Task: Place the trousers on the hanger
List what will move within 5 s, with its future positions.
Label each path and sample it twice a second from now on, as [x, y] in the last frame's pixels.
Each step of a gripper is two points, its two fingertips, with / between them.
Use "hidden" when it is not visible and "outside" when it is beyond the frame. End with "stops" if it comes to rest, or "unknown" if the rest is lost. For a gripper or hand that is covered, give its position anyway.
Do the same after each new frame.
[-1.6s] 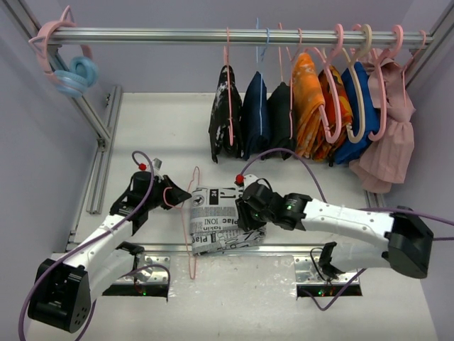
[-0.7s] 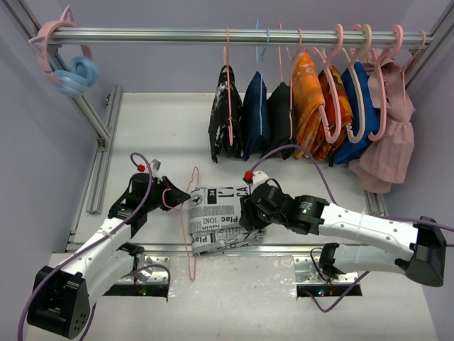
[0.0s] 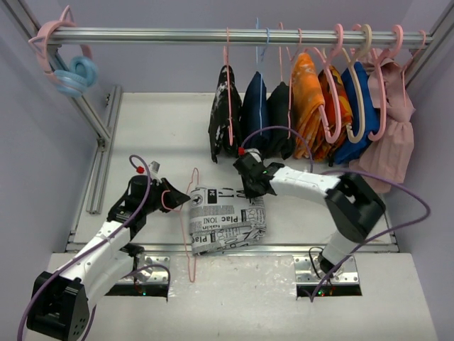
newspaper-print trousers: [228, 220] [227, 221] [226, 221] [226, 221] [222, 219] [220, 214] [219, 210] [219, 210] [218, 207] stops
pink wire hanger: [187, 221] [186, 221] [185, 222] [185, 224] [182, 223] [183, 219] [184, 214] stops
robot's left gripper: [189, 197]/[189, 197] [189, 197]/[189, 197] [189, 198]/[189, 198] [189, 200]/[189, 200] [185, 198]/[185, 198] [185, 196]/[185, 196] [183, 188]/[183, 188] [183, 188]/[183, 188] [180, 188]/[180, 188] [165, 197]/[182, 185] [144, 185]/[160, 166]
robot's right gripper: [250, 194]/[252, 193] [236, 189]/[245, 185] [246, 232]/[252, 229] [237, 228]/[245, 224] [233, 240]/[238, 237] [231, 228]/[239, 225] [224, 219]/[237, 212] [185, 235]/[196, 223] [179, 230]/[179, 230] [179, 230]/[179, 230] [183, 229]/[183, 229]

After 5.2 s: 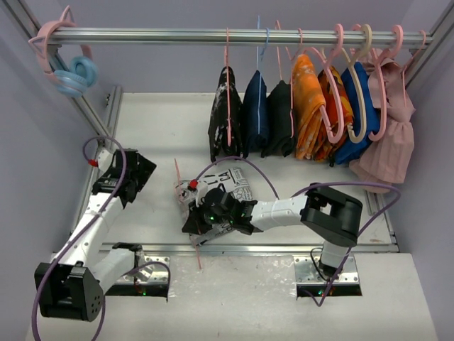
newspaper-print trousers: [214, 206] [214, 206] [211, 206] [187, 199] [158, 179] [160, 169] [169, 172] [171, 153] [173, 130] [181, 111] [179, 115]
pink wire hanger: [187, 213] [177, 213] [170, 215] [158, 200] [144, 164] [150, 130] [162, 136] [166, 117] [168, 96] [172, 78] [170, 83]
robot's left gripper: [136, 188]/[151, 167] [109, 176]/[126, 158] [82, 192]/[102, 172] [75, 199]/[92, 177] [75, 200]/[92, 178] [77, 198]/[94, 177] [104, 181]/[125, 165] [119, 173]/[142, 164] [115, 175]/[139, 168] stops
robot's right gripper: [184, 229]/[184, 229] [175, 231]/[175, 231] [164, 236]/[164, 236] [152, 223]/[152, 223] [138, 176]/[138, 176] [144, 135]/[144, 135] [154, 143]/[154, 143] [153, 117]/[153, 117] [152, 86]/[152, 86] [165, 78]/[165, 78] [163, 81]/[163, 81]

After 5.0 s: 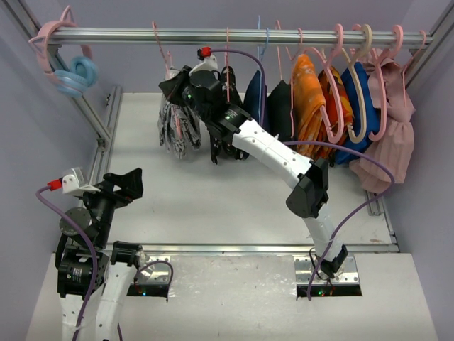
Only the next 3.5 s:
robot's left gripper: [115, 176]/[139, 169] [116, 176]/[141, 169] [117, 175]/[141, 168] [114, 175]/[138, 163] [103, 165]/[129, 153] [111, 171]/[136, 160] [100, 174]/[125, 160] [101, 178]/[126, 164]
robot's right gripper: [163, 81]/[163, 81] [158, 84]/[163, 87] [167, 98]/[191, 105] [216, 144]/[245, 133] [308, 186]/[338, 180] [314, 194]/[344, 188] [312, 192]/[342, 187] [313, 190]/[344, 187]

